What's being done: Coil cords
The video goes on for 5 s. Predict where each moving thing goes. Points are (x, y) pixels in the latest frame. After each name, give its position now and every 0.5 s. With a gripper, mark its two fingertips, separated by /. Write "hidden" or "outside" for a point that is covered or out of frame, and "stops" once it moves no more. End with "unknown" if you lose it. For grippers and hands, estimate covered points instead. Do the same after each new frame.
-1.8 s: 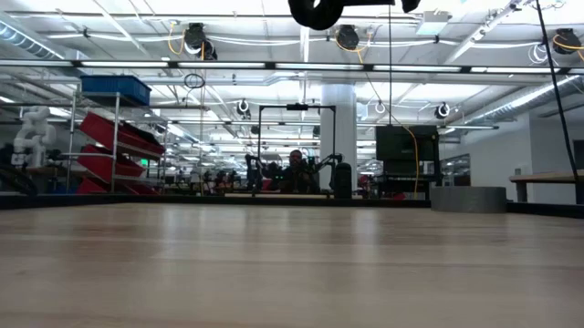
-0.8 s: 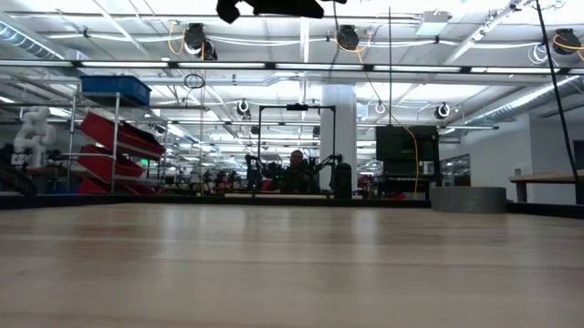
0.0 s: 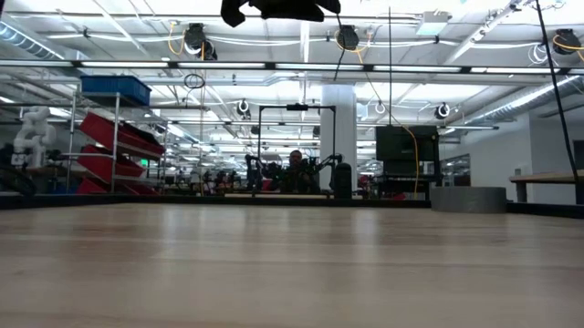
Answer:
robot's left gripper: (329, 14)/(342, 9) (341, 11)/(346, 9) (336, 14)/(350, 7) (343, 2)/(344, 1) outside outside (375, 3)/(375, 3) (364, 27)/(364, 27) (359, 32)/(360, 32) (348, 26)/(362, 20) outside

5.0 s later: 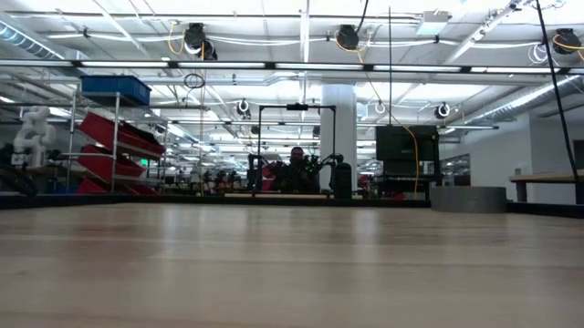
black cord spool: hidden hidden hidden hidden hidden (303, 5) (300, 42) (297, 88) (297, 120) (299, 90) (296, 56)
robot's left gripper: outside outside outside outside outside outside (291, 19)/(291, 19) (294, 69)/(294, 69) (294, 108)/(294, 108) (298, 67)/(298, 67) (292, 39)/(292, 39)
robot's right gripper: outside outside outside outside outside outside outside outside outside (371, 46)/(369, 51) (332, 98)/(334, 100)

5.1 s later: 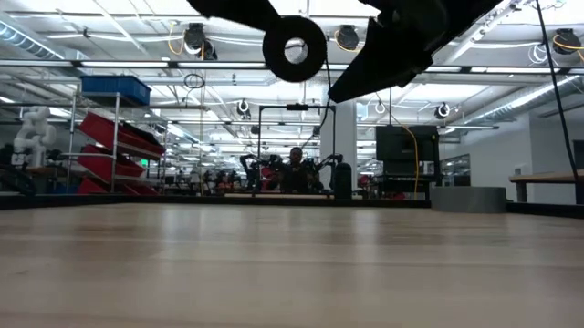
black cord spool: (295, 49) (267, 0) hidden hidden hidden hidden hidden hidden hidden hidden hidden
robot's left gripper: (291, 30)/(291, 30) outside outside outside outside outside outside outside outside outside outside
robot's right gripper: (331, 97)/(333, 98) (302, 52)/(305, 55) (278, 31)/(282, 38) (249, 47)/(256, 54) (258, 42)/(263, 47) (253, 21)/(257, 29) (254, 21)/(256, 26) (255, 34)/(258, 40) (257, 36)/(261, 42) (254, 26)/(261, 36) (256, 32)/(257, 33)

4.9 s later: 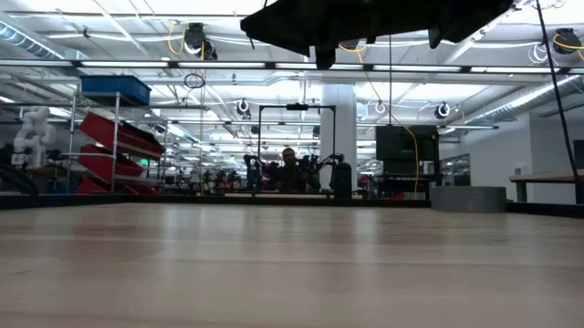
robot's right gripper: (256, 31)/(258, 33) (263, 26)/(263, 26) outside outside (314, 1)/(314, 3) outside outside outside outside outside outside

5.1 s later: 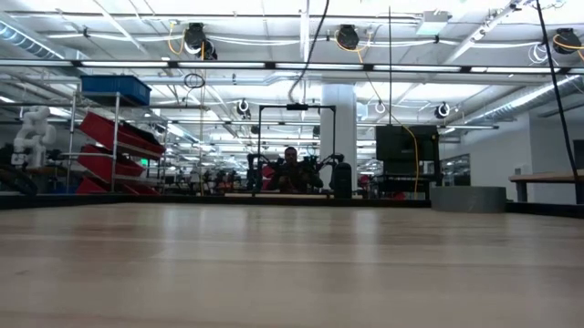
black cord spool: hidden (324, 0) (339, 20) (333, 71) (315, 125) (310, 155) (310, 179) (309, 203) (308, 208) stops
robot's right gripper: outside outside (361, 8)/(361, 8) (351, 58)/(351, 58) (328, 108)/(328, 108) (325, 142)/(325, 142) (326, 168)/(326, 168) (326, 164)/(325, 155) (344, 77)/(344, 75) outside outside

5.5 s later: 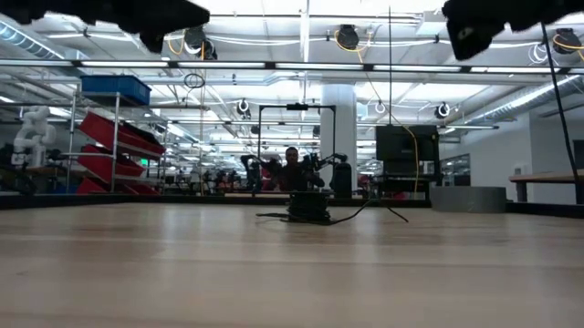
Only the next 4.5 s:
robot's left gripper: (224, 17)/(224, 17) (209, 47)/(209, 47) (200, 70)/(200, 70) (188, 70)/(188, 70) (175, 68)/(175, 68) (166, 67)/(166, 67) (167, 63)/(167, 63) (163, 66)/(163, 66) stops
robot's right gripper: (440, 18)/(440, 18) (437, 61)/(437, 61) (436, 81)/(436, 81) (439, 77)/(439, 77) (445, 73)/(445, 73) (448, 65)/(448, 65) (452, 63)/(452, 63) (454, 61)/(454, 61) (457, 63)/(457, 63) (460, 77)/(460, 77)

